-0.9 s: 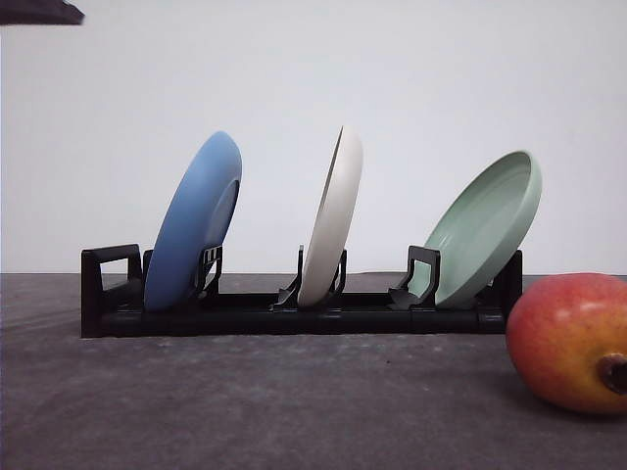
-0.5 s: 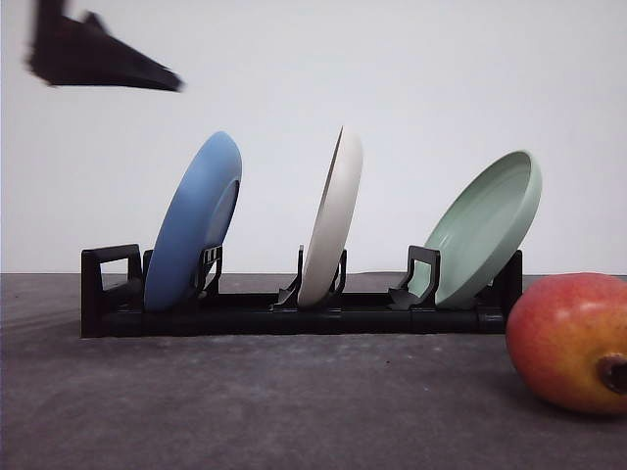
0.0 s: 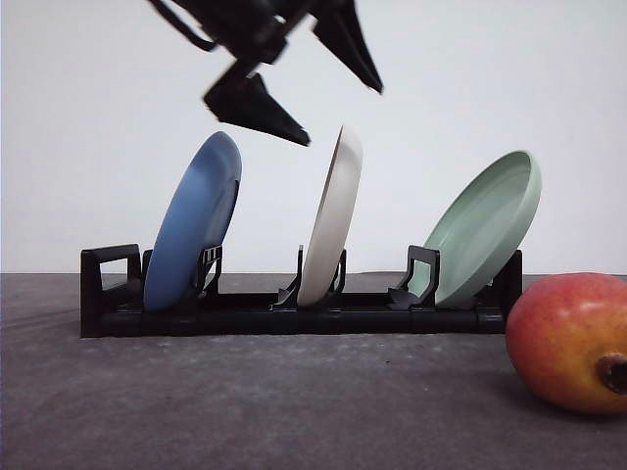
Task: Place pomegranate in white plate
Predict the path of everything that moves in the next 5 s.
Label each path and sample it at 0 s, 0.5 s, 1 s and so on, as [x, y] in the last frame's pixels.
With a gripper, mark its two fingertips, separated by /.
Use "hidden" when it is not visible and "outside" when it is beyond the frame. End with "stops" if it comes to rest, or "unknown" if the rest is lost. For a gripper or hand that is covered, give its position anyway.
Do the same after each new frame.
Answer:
white plate: [331, 215] [331, 215] [331, 213] [340, 178] [303, 115] [212, 21] [159, 115] [184, 381] [186, 399] stops
left gripper: [309, 143]/[381, 93] [337, 168]/[394, 137] [352, 165]/[368, 165] [364, 119]/[380, 119] [370, 94]/[386, 95] outside outside outside [263, 206]/[417, 266] [104, 41]/[247, 86] outside

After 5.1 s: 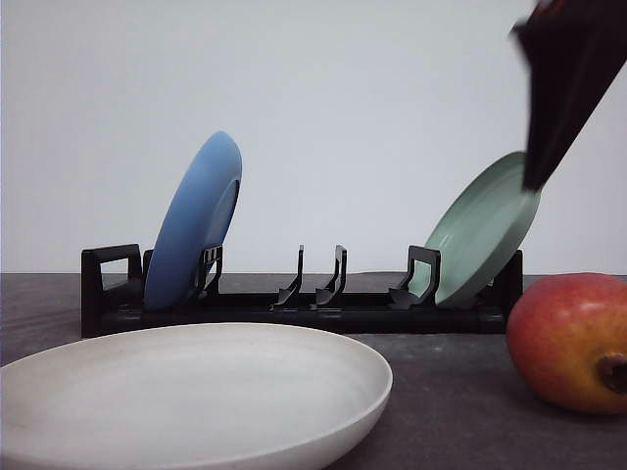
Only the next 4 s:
red-orange pomegranate: [583, 344] [587, 344] [452, 341] [318, 339] [236, 340] [232, 344] stops
right gripper: [530, 191]/[625, 186] [511, 344]/[625, 341] [372, 353]/[500, 346] [233, 363]/[373, 351] [147, 355]/[295, 343] [140, 323]/[289, 315] [136, 304]/[286, 299] outside outside

